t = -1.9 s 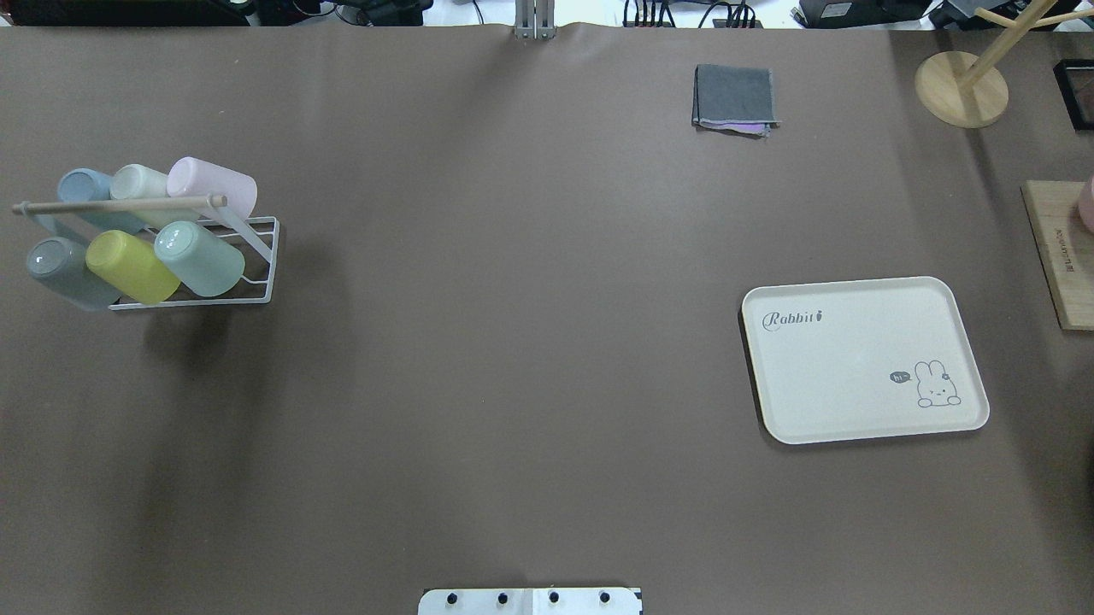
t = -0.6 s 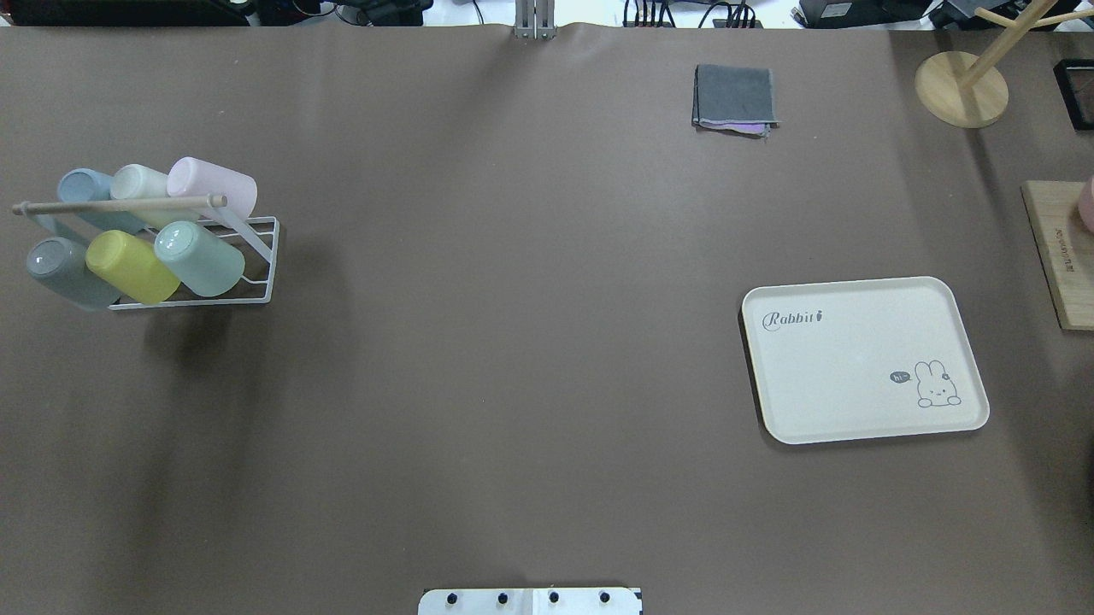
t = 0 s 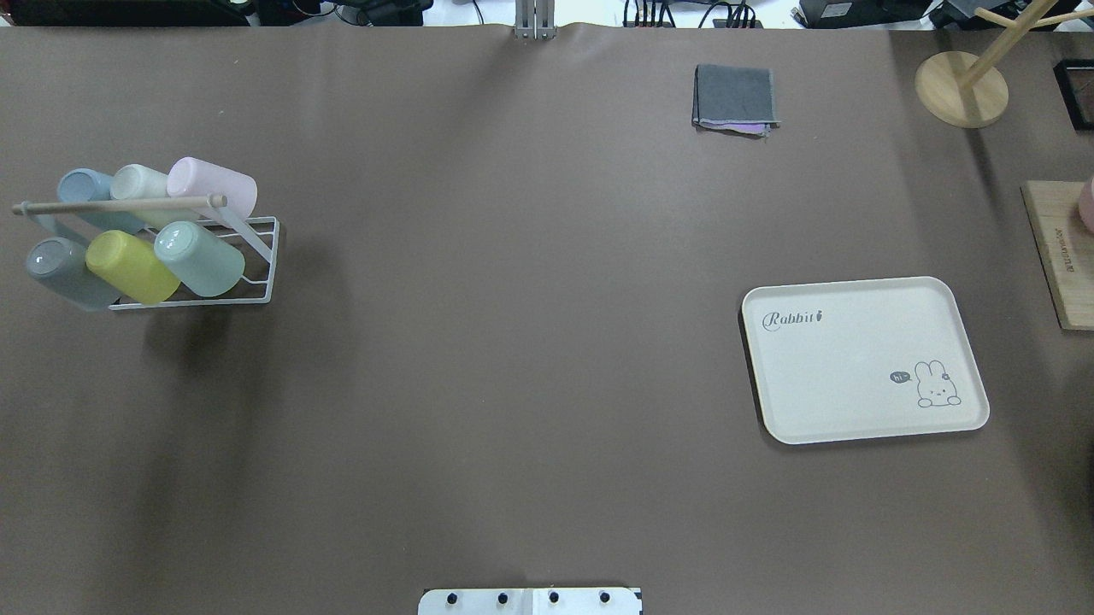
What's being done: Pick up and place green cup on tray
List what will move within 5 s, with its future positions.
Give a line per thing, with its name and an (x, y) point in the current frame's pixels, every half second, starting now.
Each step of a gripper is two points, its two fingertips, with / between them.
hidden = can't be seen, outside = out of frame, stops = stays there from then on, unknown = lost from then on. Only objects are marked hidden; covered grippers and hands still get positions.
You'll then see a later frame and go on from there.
robot's left gripper: outside outside outside outside outside/(39, 226) (63, 278)/(143, 257) (135, 322)/(215, 302) (179, 357)/(258, 337) (173, 370)/(252, 352) (148, 379)/(229, 372) (134, 372)/(218, 387)
robot's right gripper: outside outside (1092, 274)/outside (1040, 266)/outside (1018, 277)/(1083, 276) (987, 282)/(1049, 286) (964, 284)/(1025, 291) (950, 296)/(1007, 301) (957, 311)/(996, 313) (954, 320)/(984, 322) (950, 327)/(978, 329)

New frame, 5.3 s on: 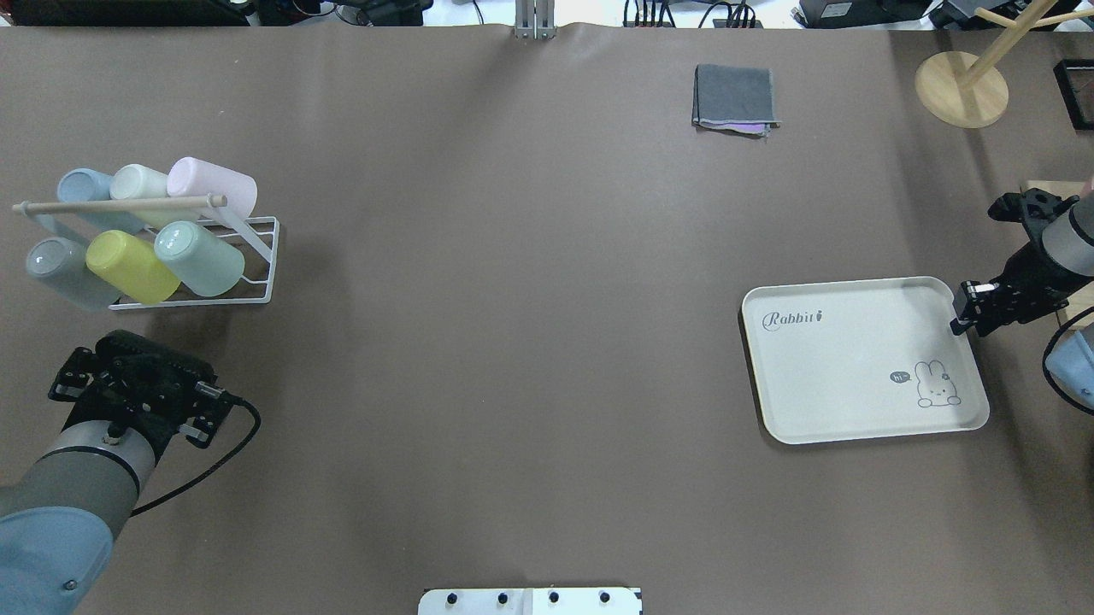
white rabbit tray: (865, 360) (869, 359) (870, 359) (866, 349) (851, 344) (828, 336) (795, 318) (752, 283) (688, 275) (624, 292) (578, 301)
robot's left gripper: (127, 349)/(207, 380) (100, 309)/(160, 360) (171, 299)/(175, 365) (219, 291)/(177, 351) (224, 288)/(165, 337) (219, 296)/(157, 337) (197, 320)/(142, 356) (200, 332)/(142, 366) (185, 354)/(130, 387) (185, 364)/(130, 395) (185, 365)/(127, 394)
robot's right gripper: (953, 330)/(977, 331) (960, 332)/(970, 332) (958, 332)/(971, 333) (961, 331)/(964, 331) (955, 326)/(958, 327) (930, 314)/(933, 314) (903, 296)/(905, 297) (863, 265)/(866, 265) (797, 258)/(800, 259) (741, 282)/(744, 283) (688, 278)/(691, 279)

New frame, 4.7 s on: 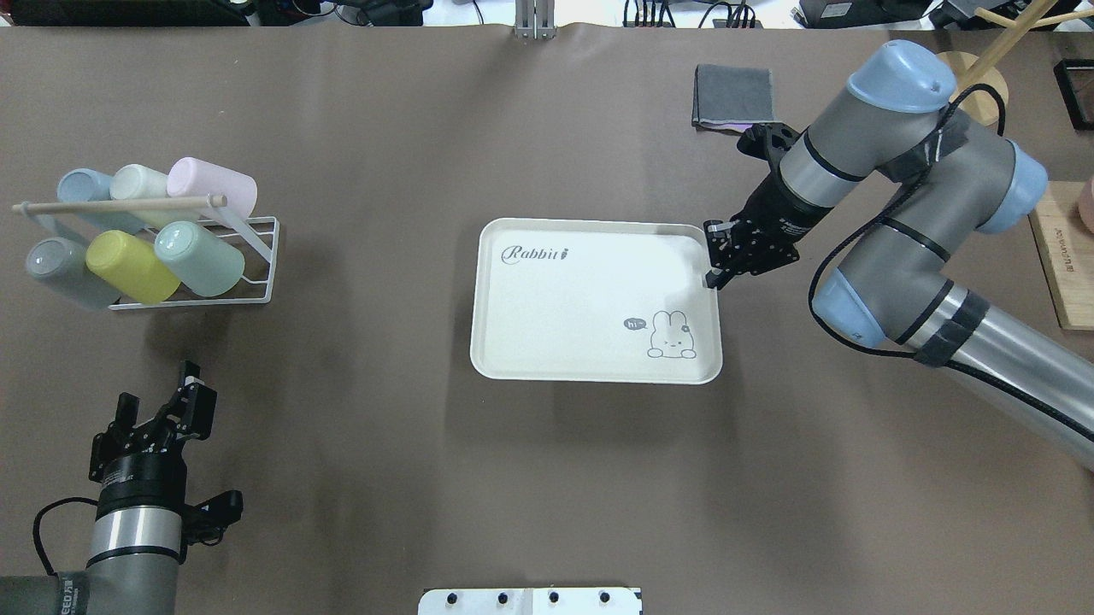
white rabbit tray: (595, 301) (562, 301) (547, 312) (547, 317) (524, 314) (510, 318) stops
robot's left gripper: (189, 365)/(132, 395) (186, 365)/(124, 392) (215, 372)/(149, 394) (236, 362)/(169, 380) (237, 342)/(169, 358) (223, 320)/(154, 338) (222, 306)/(153, 323) (235, 300)/(168, 315) (235, 286)/(167, 302) (229, 280)/(161, 297) (229, 274)/(162, 291)
robot's right gripper: (712, 284)/(715, 285) (672, 279)/(675, 279) (657, 290)/(660, 290) (655, 295)/(658, 295) (635, 293)/(638, 294) (619, 295)/(622, 296) (622, 296)/(625, 296) (613, 293)/(640, 296) (625, 265)/(674, 271) (699, 229)/(747, 238) (782, 221)/(829, 230)

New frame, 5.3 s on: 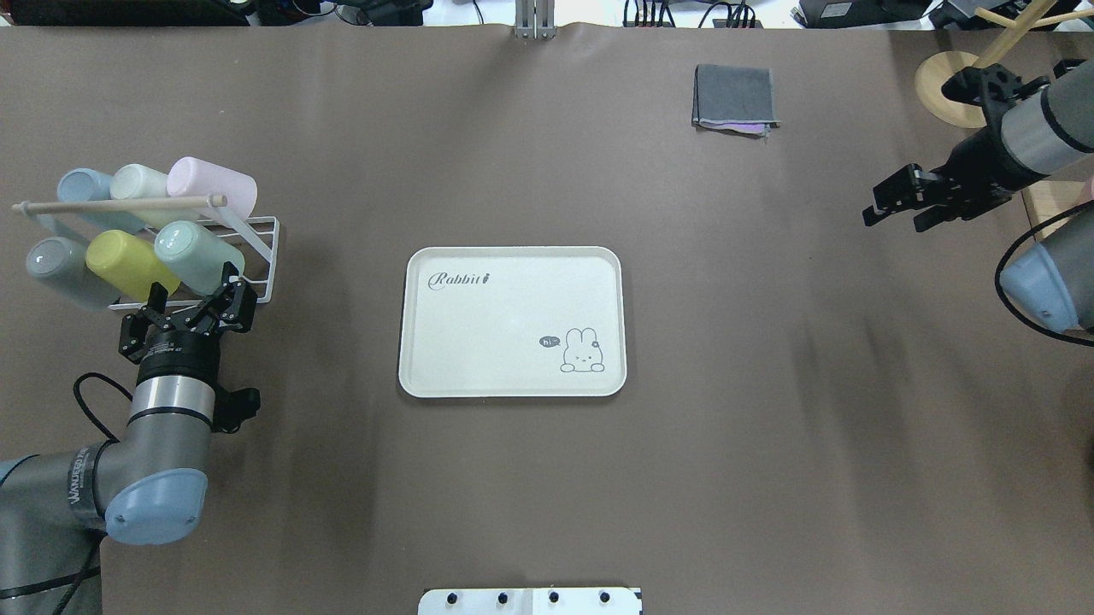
robot's left gripper: (230, 269)/(164, 288) (241, 263)/(174, 279) (243, 264)/(179, 280) (243, 262)/(179, 277) (245, 262)/(180, 275) (245, 261)/(181, 272) (243, 259)/(184, 270) (240, 258)/(187, 267) (238, 255)/(187, 265) (238, 251)/(186, 260) (231, 248)/(177, 257)
robot's right gripper: (864, 221)/(911, 226) (971, 220)/(1019, 219) (1032, 206)/outside (1064, 218)/outside outside outside outside outside outside outside outside

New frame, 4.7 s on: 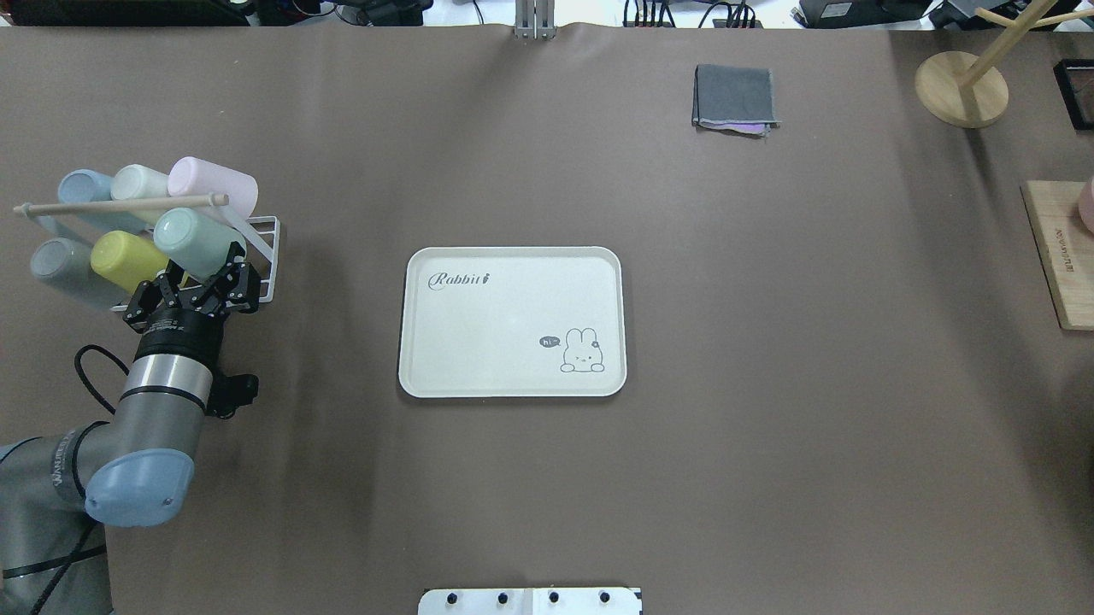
pale green cup: (200, 248) (180, 244) (164, 239) (153, 229) (178, 215) (228, 211) (278, 220) (340, 235) (394, 244) (419, 241) (432, 242)
robot's left gripper: (237, 249)/(184, 258) (218, 247)/(163, 256) (206, 244)/(150, 253) (191, 236)/(132, 245) (215, 223)/(157, 233) (266, 211)/(220, 230) (307, 210)/(289, 243) (354, 213)/(359, 256) (392, 221)/(410, 269) (419, 217)/(434, 264) (434, 220)/(446, 266)

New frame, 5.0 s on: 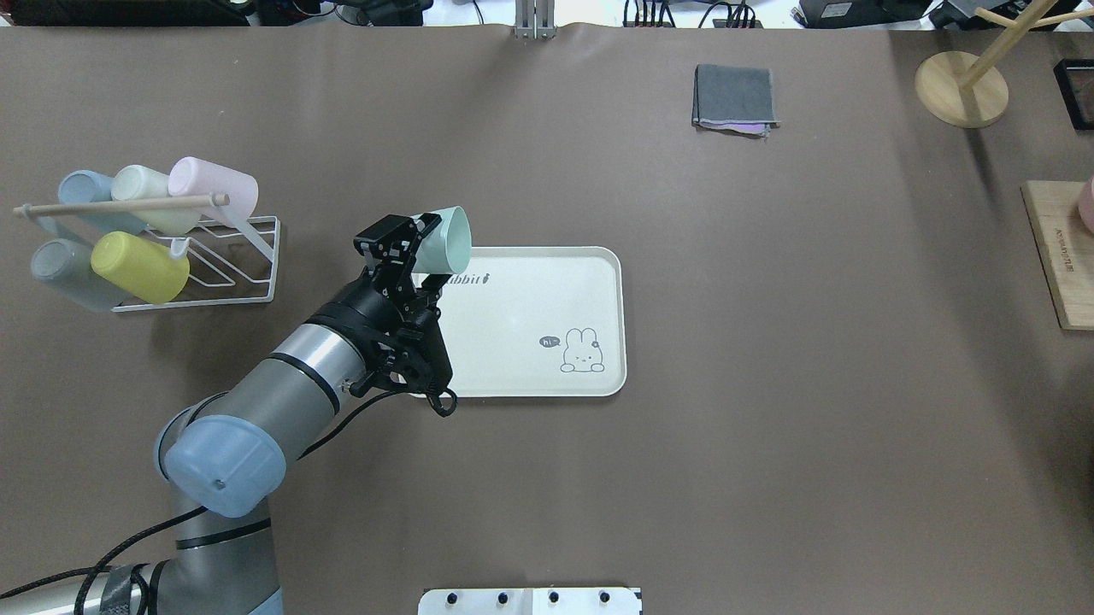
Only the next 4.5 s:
pale green cup: (432, 243) (444, 245) (449, 241) (434, 238) (422, 249) (431, 273) (459, 283) (477, 286) (474, 291) (483, 287)
robot's left gripper: (435, 220)/(446, 266) (444, 223)/(457, 269) (443, 220)/(467, 264) (418, 218)/(454, 256) (397, 233)/(440, 260) (412, 260)/(456, 282) (437, 270)/(482, 291) (457, 274)/(502, 295) stops

